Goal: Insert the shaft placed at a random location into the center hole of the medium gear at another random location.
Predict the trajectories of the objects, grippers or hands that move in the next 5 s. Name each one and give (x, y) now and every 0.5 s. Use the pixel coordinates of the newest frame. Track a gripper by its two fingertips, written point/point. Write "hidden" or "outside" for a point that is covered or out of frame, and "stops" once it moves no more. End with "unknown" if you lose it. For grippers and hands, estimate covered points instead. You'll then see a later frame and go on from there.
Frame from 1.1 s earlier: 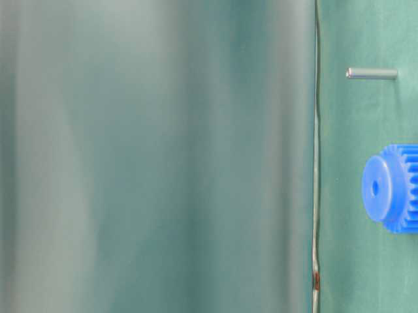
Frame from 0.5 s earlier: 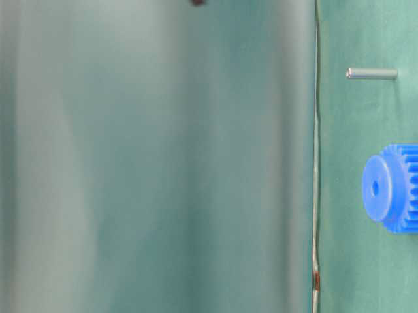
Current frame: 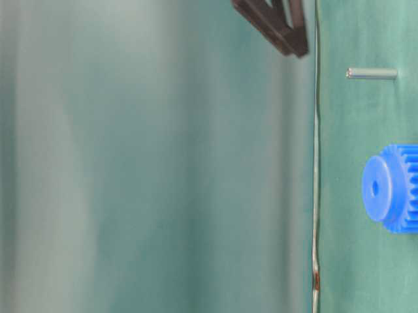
silver metal shaft: (372, 74) (372, 74) (371, 74) (371, 75) (345, 76) (309, 76) (300, 87) (307, 138) (321, 186) (351, 184) (342, 186)
black robot gripper: (302, 54)/(287, 53) (335, 70)/(316, 65) (354, 80)/(337, 74) (355, 82)/(348, 79) (328, 83)/(324, 80) (292, 83)/(289, 80) (283, 94)/(279, 91) (287, 145)/(283, 142) (299, 193)/(296, 190) (329, 192)/(325, 189) (320, 195)/(316, 191)

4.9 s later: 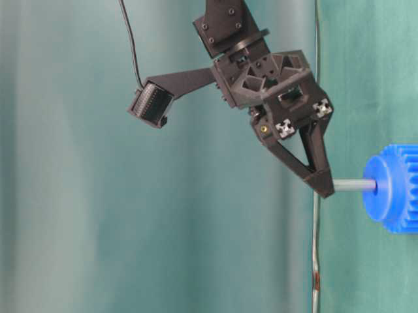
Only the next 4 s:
silver metal shaft: (351, 185) (335, 188) (363, 189) (385, 188) (392, 188) stops
black robot gripper: (329, 194)/(325, 191) (313, 196)/(309, 193) (341, 198)/(337, 194) (364, 198)/(360, 195) (372, 198)/(368, 194) (363, 203)/(356, 195) (343, 193)/(333, 181) (315, 153)/(306, 145) (288, 113)/(279, 109)

